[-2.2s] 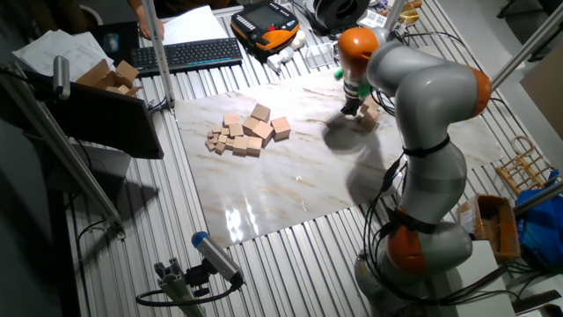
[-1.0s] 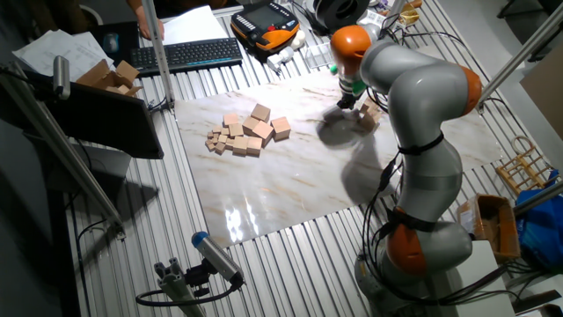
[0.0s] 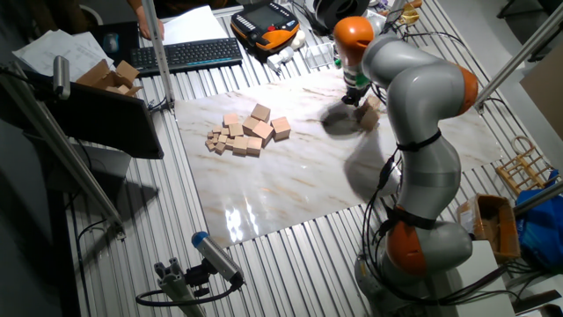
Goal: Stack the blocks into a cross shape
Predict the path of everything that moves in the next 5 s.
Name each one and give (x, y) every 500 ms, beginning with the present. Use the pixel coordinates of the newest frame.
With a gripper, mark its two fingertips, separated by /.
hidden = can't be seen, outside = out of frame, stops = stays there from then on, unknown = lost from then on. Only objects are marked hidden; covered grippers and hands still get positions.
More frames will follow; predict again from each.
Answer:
gripper: (353, 106)/(353, 106) (354, 104)/(354, 104) (360, 103)/(360, 103) (361, 103)/(361, 103) (360, 104)/(360, 104) (361, 106)/(361, 106) (357, 103)/(357, 103) (349, 107)/(349, 107) (339, 116)/(339, 116) (330, 119)/(330, 119) (329, 119)/(329, 119)

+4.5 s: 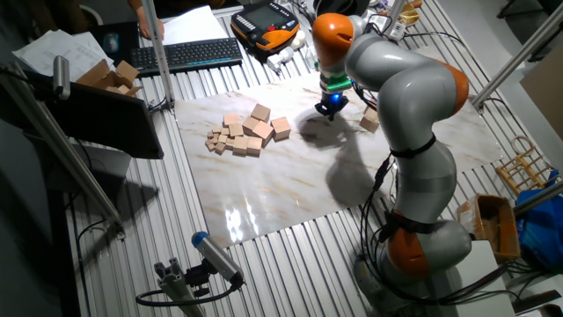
gripper: (330, 119)/(330, 119) (329, 119)/(329, 119) (325, 120)/(327, 119) (310, 123)/(317, 122) (300, 124)/(307, 123) (301, 124)/(307, 123) (304, 124)/(304, 124) (304, 124)/(304, 124) (295, 121)/(301, 119) (279, 120)/(290, 118) (274, 119)/(286, 117)

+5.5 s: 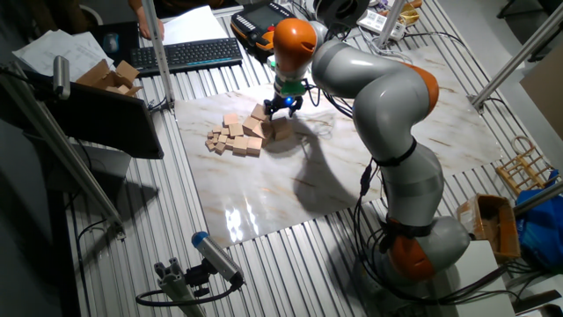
large wooden cube: (281, 129) (281, 129) (281, 129) (281, 129) (281, 129) (281, 129) (284, 129) (295, 127) (310, 123) (322, 120) (330, 119)
gripper: (271, 119)/(288, 116) (269, 119)/(291, 116) (270, 119)/(291, 116) (270, 120)/(291, 116) (270, 124)/(290, 121) (273, 126)/(289, 123) (277, 127)/(290, 124) (289, 128)/(302, 124) (304, 127)/(318, 124) (317, 124)/(331, 123) (322, 122)/(337, 122)

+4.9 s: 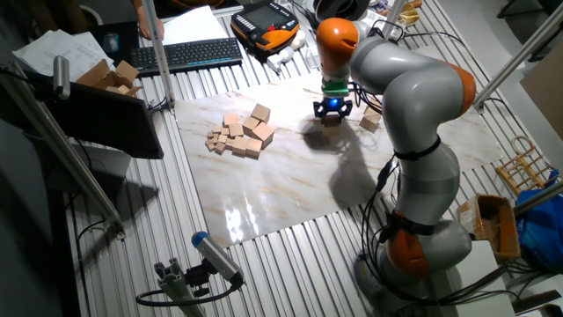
large wooden cube: (331, 119) (329, 118) (327, 117) (328, 116) (337, 116) (352, 120) (364, 121) (370, 122) (370, 123) (370, 125) (372, 128)
gripper: (322, 122)/(337, 122) (318, 120)/(333, 120) (318, 120)/(333, 120) (318, 119)/(333, 122) (329, 119)/(344, 121) (343, 124)/(358, 125) (356, 123)/(371, 125) (360, 123)/(375, 126) stops

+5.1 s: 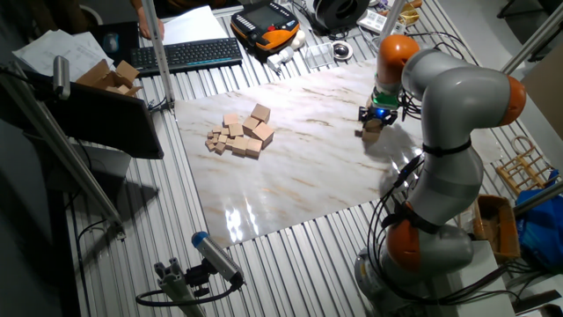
gripper: (362, 127)/(377, 129) (363, 126)/(377, 129) (363, 124)/(377, 127) (362, 124)/(377, 127) (357, 118)/(379, 122) (347, 108)/(369, 113) (337, 111)/(355, 116) (324, 115)/(341, 120) (321, 116)/(338, 121) (323, 118)/(337, 120) (328, 119)/(331, 119)

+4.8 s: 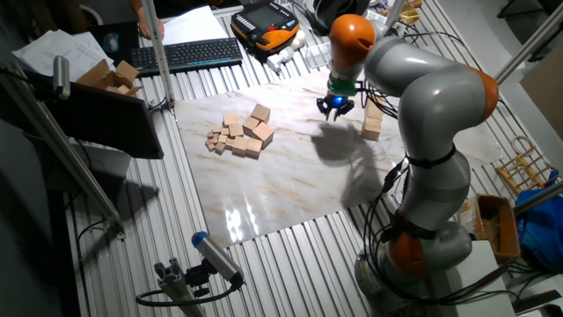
gripper: (326, 119)/(333, 119) (329, 119)/(329, 119) (328, 119)/(328, 119) (309, 111)/(317, 110) (289, 111)/(305, 113) (276, 113)/(294, 117) (274, 115)/(291, 117) (270, 113)/(288, 117) (255, 107)/(276, 116) (252, 106)/(272, 116) (250, 106)/(271, 115)

